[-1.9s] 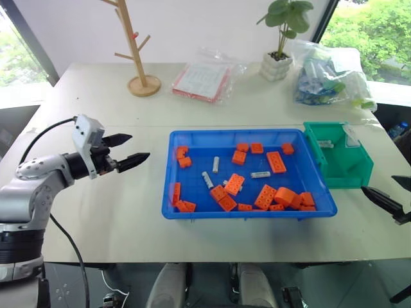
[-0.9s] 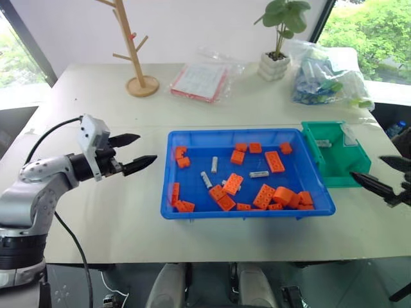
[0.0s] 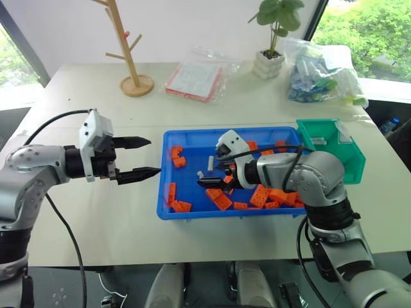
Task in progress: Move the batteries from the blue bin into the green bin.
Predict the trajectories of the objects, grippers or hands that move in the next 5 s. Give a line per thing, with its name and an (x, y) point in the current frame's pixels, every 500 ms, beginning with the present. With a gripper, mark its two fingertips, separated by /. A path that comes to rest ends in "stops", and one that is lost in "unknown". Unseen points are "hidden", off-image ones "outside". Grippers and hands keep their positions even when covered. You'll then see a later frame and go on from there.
white battery: (202, 178) (199, 179) (195, 181) (249, 173) (303, 166) (327, 164) hidden hidden hidden (329, 166) (329, 166)
white battery: (211, 164) hidden hidden hidden (205, 162) (206, 162) (206, 162) (223, 150) (241, 137) (287, 124) (305, 146)
orange toy brick: (229, 182) (225, 179) (222, 176) (225, 176) (229, 176) (231, 176) stops
left gripper: (152, 142)/(161, 170) (154, 145)/(163, 175) (157, 151)/(163, 180) (162, 150)/(168, 181) (168, 149)/(173, 181) (169, 148)/(173, 180) (166, 148)/(171, 178) (167, 147)/(172, 178) (168, 146)/(172, 177) (170, 147)/(175, 179) (173, 145)/(177, 177)
right gripper: (214, 167)/(196, 182) (206, 171)/(194, 182) (196, 176)/(191, 182) (251, 153)/(241, 159) (305, 130)/(291, 136) (281, 121)/(268, 128) (207, 159)/(204, 162) (222, 145)/(219, 148) (238, 131)/(235, 134) (281, 114)/(277, 118) (285, 114)/(274, 128)

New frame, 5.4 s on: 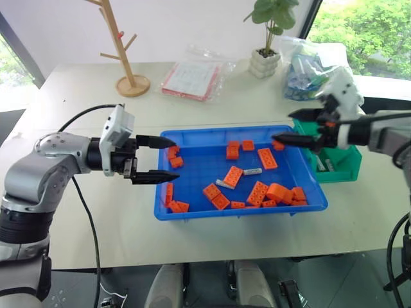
white battery: (225, 185) (224, 184) (223, 184) (223, 185) (223, 187) (223, 188) (226, 183) (244, 163) (262, 144) (297, 142) (334, 157)
white battery: (252, 171) (252, 171) (251, 171) hidden (259, 177) (260, 178) hidden hidden hidden (261, 178) (262, 178)
orange toy brick: (233, 176) (232, 176) (231, 176) (229, 172) (212, 165) (191, 164) stops
left gripper: (176, 144)/(180, 176) (175, 145)/(180, 178) (173, 148)/(180, 181) (174, 146)/(180, 180) (175, 145)/(181, 178) (177, 144)/(183, 178) (182, 144)/(186, 178) (183, 143)/(187, 177) (184, 143)/(188, 176) (188, 142)/(191, 175) (191, 140)/(193, 173)
right gripper: (288, 115)/(271, 137) (244, 146)/(250, 173) (223, 162)/(241, 187) (221, 164)/(235, 182) (210, 155)/(217, 171) (208, 154)/(211, 178) (233, 164)/(230, 186) (249, 151)/(246, 167) (265, 138)/(262, 147) (297, 139)/(294, 143) (311, 145)/(306, 156)

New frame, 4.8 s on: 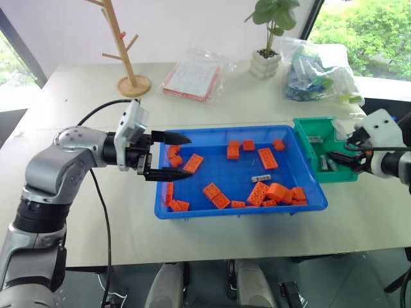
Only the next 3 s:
white battery: (324, 163) hidden hidden hidden (329, 166) (330, 167) (331, 169)
white battery: (261, 178) (263, 178) (262, 178) (271, 153) (283, 121) (317, 136) (322, 163)
right gripper: (331, 151)/(327, 155) (281, 134)/(275, 158) (264, 160)/(263, 182) (272, 141)/(270, 156) (283, 118)/(281, 123) (334, 120)/(322, 132) (354, 134)/(335, 151)

